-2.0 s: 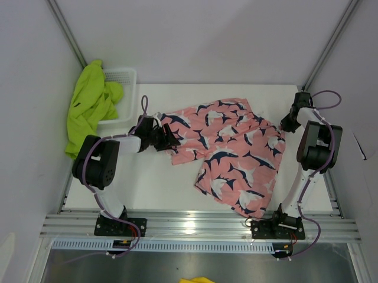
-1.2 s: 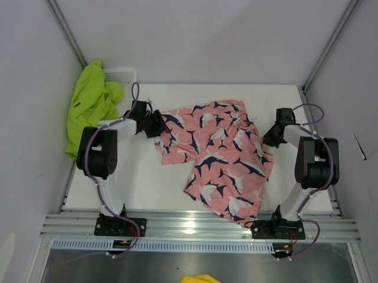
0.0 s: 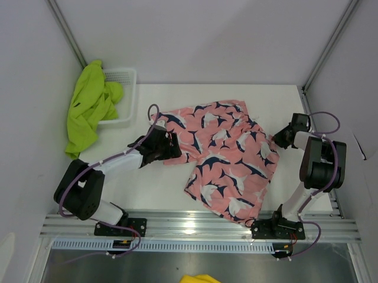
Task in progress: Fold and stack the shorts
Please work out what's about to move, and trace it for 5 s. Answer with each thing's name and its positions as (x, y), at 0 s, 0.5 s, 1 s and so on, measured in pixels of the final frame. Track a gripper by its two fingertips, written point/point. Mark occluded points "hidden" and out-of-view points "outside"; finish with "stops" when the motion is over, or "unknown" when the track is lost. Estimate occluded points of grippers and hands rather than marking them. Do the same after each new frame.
pink shark-print shorts: (223, 156) (223, 156) (223, 156) (221, 157) (219, 157) (219, 157) (219, 157) (222, 156) (224, 148) (226, 144) (228, 143)
robot's left gripper: (164, 155)/(180, 153) (163, 155)/(177, 153) (173, 159)/(173, 159) (168, 170)/(168, 170) (164, 166)/(164, 166) (165, 168)/(165, 168) (166, 170)/(166, 170) (168, 168)/(168, 168) (168, 155)/(168, 155) (163, 134)/(175, 129) (186, 154)/(200, 158)
robot's right gripper: (273, 139)/(275, 141) (273, 139)/(274, 141) (273, 139)/(274, 141) (273, 139)/(274, 141) (272, 132)/(279, 143) (266, 122)/(276, 131) (244, 122)/(257, 125) (251, 127)/(257, 127) (253, 121)/(257, 122) (265, 112)/(269, 117) (271, 122)/(278, 131)

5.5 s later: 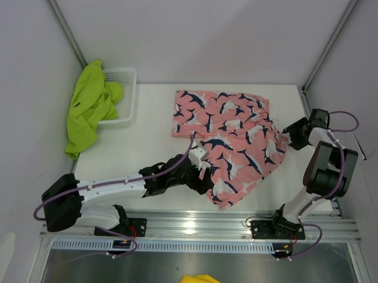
pink shark-print shorts: (229, 141) (229, 141) (228, 141) (228, 141) (228, 143) (230, 147) (229, 146) (225, 139) (222, 133) (224, 124) (223, 119)
robot's left gripper: (200, 173)/(213, 184) (209, 184)/(222, 197) (219, 190)/(231, 204) (222, 196)/(233, 210) (223, 200)/(224, 201) (220, 216)/(220, 216) (220, 219)/(220, 219) (202, 164)/(202, 164) (188, 119)/(188, 119) (187, 98)/(187, 98) (187, 96)/(187, 96)
robot's right gripper: (283, 133)/(289, 143) (282, 139)/(288, 149) (282, 139)/(283, 140) (282, 140)/(282, 140) (282, 140)/(282, 140) (290, 149)/(290, 149) (297, 149)/(297, 149) (298, 136)/(298, 136) (292, 113)/(292, 113) (286, 101)/(286, 101) (280, 96)/(280, 96)

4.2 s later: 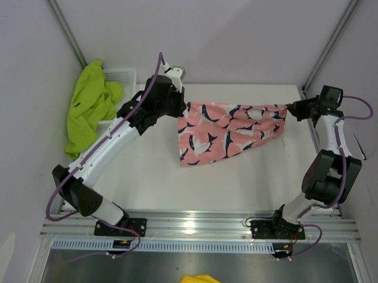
pink shark-print shorts: (223, 129) (224, 120) (222, 117) (222, 118) (222, 118) (221, 119) (208, 131) (202, 135) stops
robot's left gripper: (185, 107)/(185, 107) (188, 95)/(188, 95) (183, 94)/(183, 94) (173, 100)/(186, 101) (172, 98)/(187, 99) (185, 115)/(199, 116) (183, 112)/(197, 114) (203, 139)/(217, 145) (232, 140)/(239, 143) (238, 154)/(241, 155) (234, 164)/(236, 165)
robot's right gripper: (287, 106)/(287, 106) (283, 98)/(283, 98) (274, 89)/(274, 89) (265, 72)/(268, 87) (269, 83)/(279, 95) (260, 105)/(273, 113) (250, 131)/(264, 133) (241, 142)/(258, 150) (252, 152)/(252, 152) (244, 156)/(244, 156) (249, 146)/(249, 146)

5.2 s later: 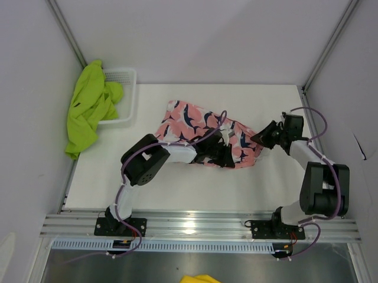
robot's left gripper: (233, 166)/(235, 167) (232, 167)/(233, 167) (231, 165)/(232, 166) (230, 165)/(231, 166) (230, 165)/(231, 166) (228, 166)/(229, 167) (228, 166)/(229, 167) (228, 166)/(229, 167) (228, 165)/(229, 165) (233, 148)/(235, 149) (243, 138)/(245, 139)
robot's right gripper: (251, 138)/(251, 138) (250, 144)/(253, 148) (258, 138)/(265, 145) (253, 141)/(261, 149) (252, 142)/(259, 147) (249, 141)/(257, 145) (250, 141)/(256, 146) (248, 144)/(248, 144) (251, 144)/(251, 144) (252, 163)/(252, 163) (248, 160)/(248, 160)

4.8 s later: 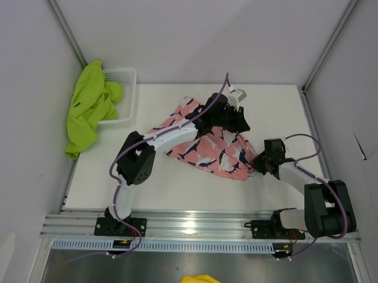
pink shark-print shorts: (203, 141) (199, 138) (196, 136) (193, 134) (193, 134) (192, 134) (192, 134) (191, 136) (196, 140) (202, 141) (204, 140)
robot's left gripper: (248, 129)/(249, 130) (228, 145)/(230, 145) (226, 143)/(227, 143) (229, 141)/(231, 141) (234, 149)/(235, 149) (232, 154)/(234, 154) (232, 155)/(234, 155) (235, 157)/(237, 157) (217, 149)/(218, 149) (210, 143)/(212, 143) (213, 146)/(214, 145)
robot's right gripper: (251, 164)/(251, 164) (242, 149)/(242, 149) (240, 144)/(250, 153) (241, 154)/(250, 164) (239, 152)/(247, 161) (238, 147)/(246, 156) (235, 145)/(241, 153) (235, 148)/(237, 151) (242, 146)/(242, 146) (253, 139)/(254, 140) (252, 139)/(253, 140)

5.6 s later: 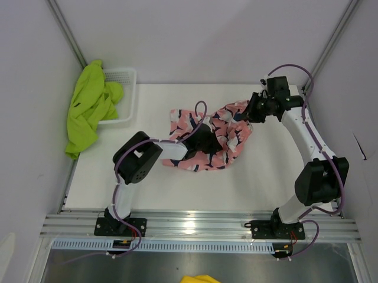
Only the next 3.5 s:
robot's left gripper: (221, 148)/(222, 148) (210, 144)/(212, 143) (206, 124)/(208, 124) (213, 127)/(214, 127) (219, 122)/(220, 122) (217, 120)/(218, 120) (210, 122)/(214, 121) (163, 123)/(170, 120)
robot's right gripper: (240, 119)/(240, 119) (240, 120)/(241, 120) (240, 120)/(241, 120) (242, 121)/(242, 121) (239, 122)/(239, 122) (235, 128)/(236, 128) (238, 128)/(238, 128) (237, 118)/(238, 118)

